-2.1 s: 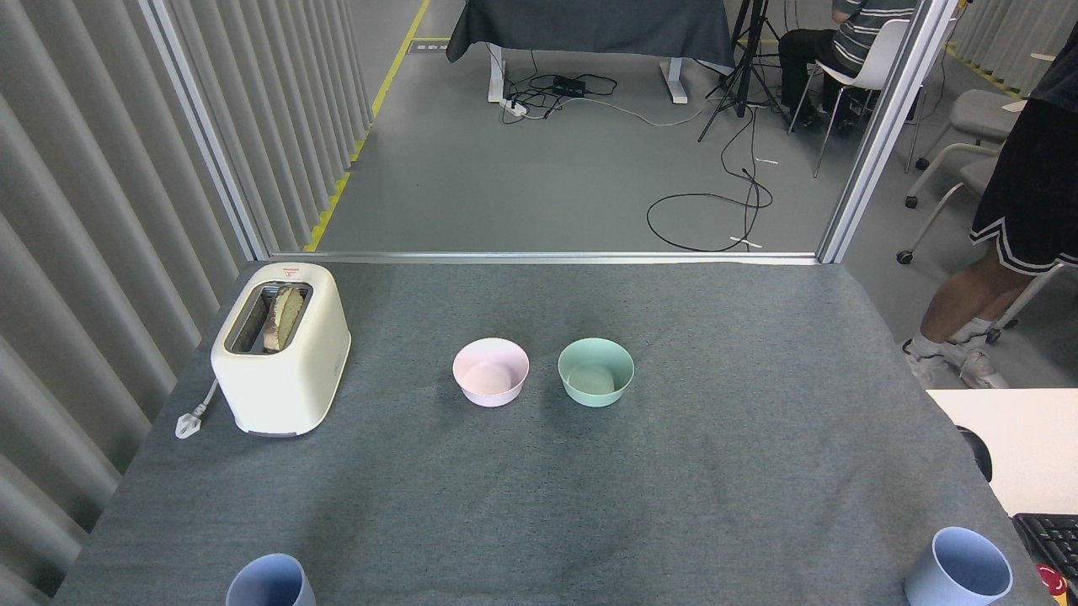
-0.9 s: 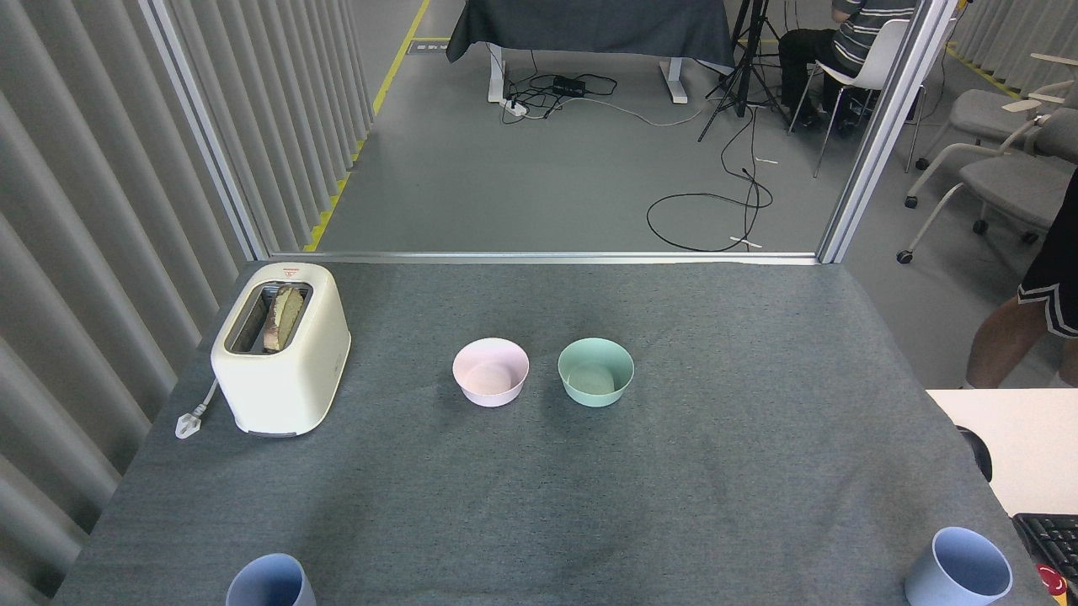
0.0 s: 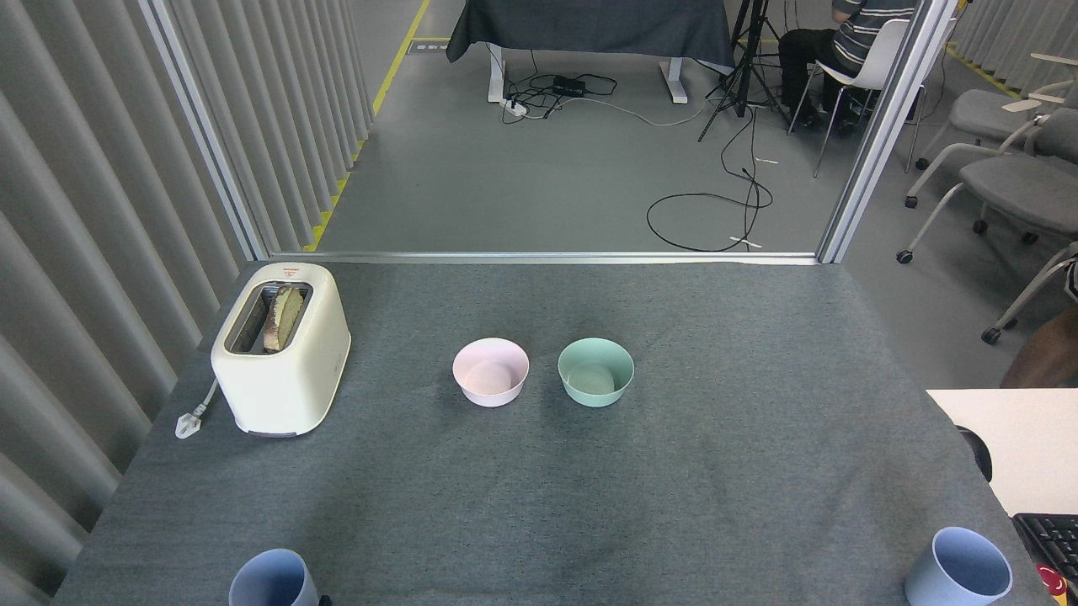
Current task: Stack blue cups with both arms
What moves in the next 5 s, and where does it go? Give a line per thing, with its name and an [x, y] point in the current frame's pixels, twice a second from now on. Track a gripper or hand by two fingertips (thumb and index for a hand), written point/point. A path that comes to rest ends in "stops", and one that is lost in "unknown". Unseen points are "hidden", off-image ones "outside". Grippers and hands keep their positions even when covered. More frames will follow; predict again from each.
blue cup: [275, 591] [278, 584] [474, 539] [551, 519] [544, 550] stops
robot's left gripper: [241, 591]/[317, 591] [265, 579]/[311, 580] [464, 514]/[504, 536] [538, 498]/[576, 522] [527, 529]/[571, 556] [511, 533]/[572, 569] [505, 539]/[566, 574] [440, 578]/outside outside outside outside

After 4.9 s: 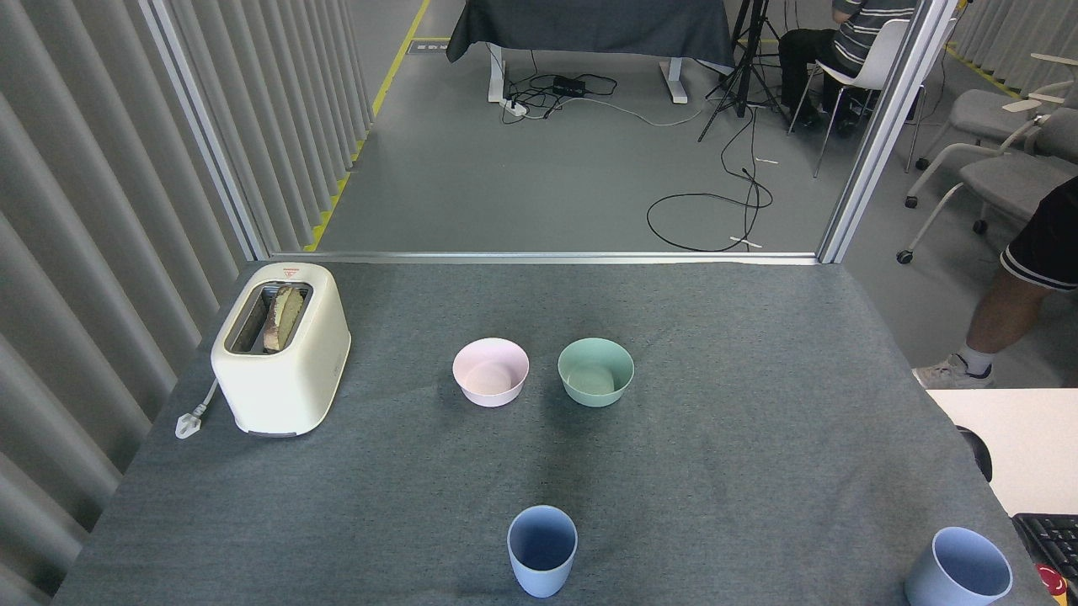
blue cup: [958, 572] [958, 572] [955, 569] [961, 565] [969, 561] [905, 517] [736, 451] [579, 472] [545, 504] [547, 518] [546, 530]
person's hand: outside outside outside outside [1014, 149]/[989, 156] [1020, 164]/[991, 172] [996, 188]/[967, 200] [936, 208]/[914, 220] [920, 207]/[899, 219] [932, 212]/[907, 224] [936, 214]/[910, 225]
robot's right gripper: outside outside/[891, 598] [981, 603]/[898, 575] [991, 594]/[908, 565] [1011, 578]/[934, 551] [976, 542]/[917, 525] [727, 422]/[673, 426] [585, 463]/[528, 481] [568, 492]/[513, 511] [583, 497]/[512, 522] [578, 476]/[502, 503]

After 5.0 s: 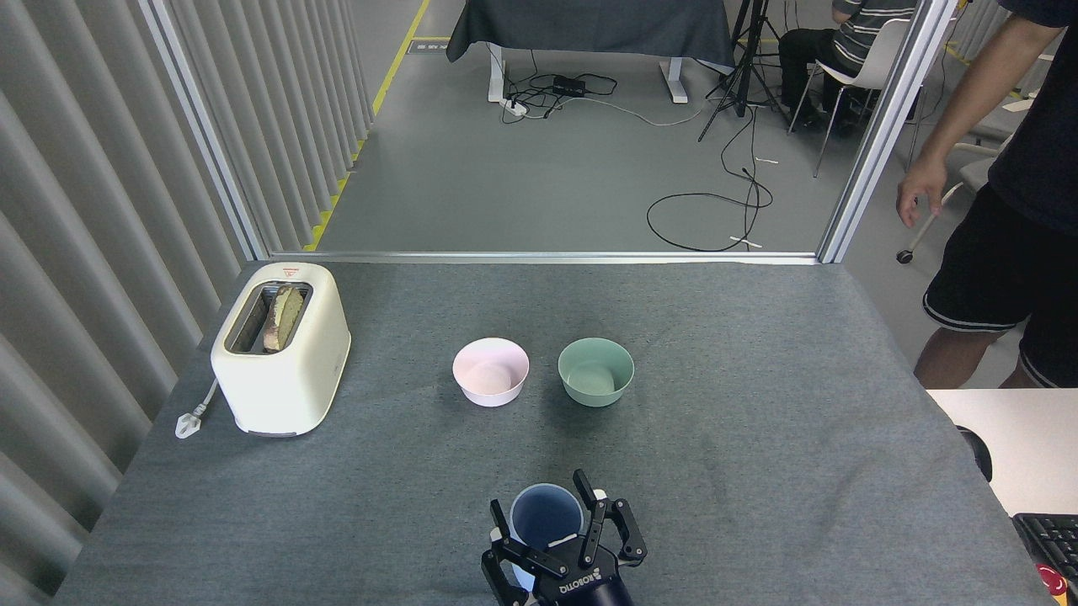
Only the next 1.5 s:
person's hand: [937, 214]/[910, 226] [980, 291]/[956, 304] [963, 420]/[984, 443] [957, 442]/[983, 469]
robot's right gripper: [577, 471]/[501, 499] [787, 537]/[706, 549] outside outside

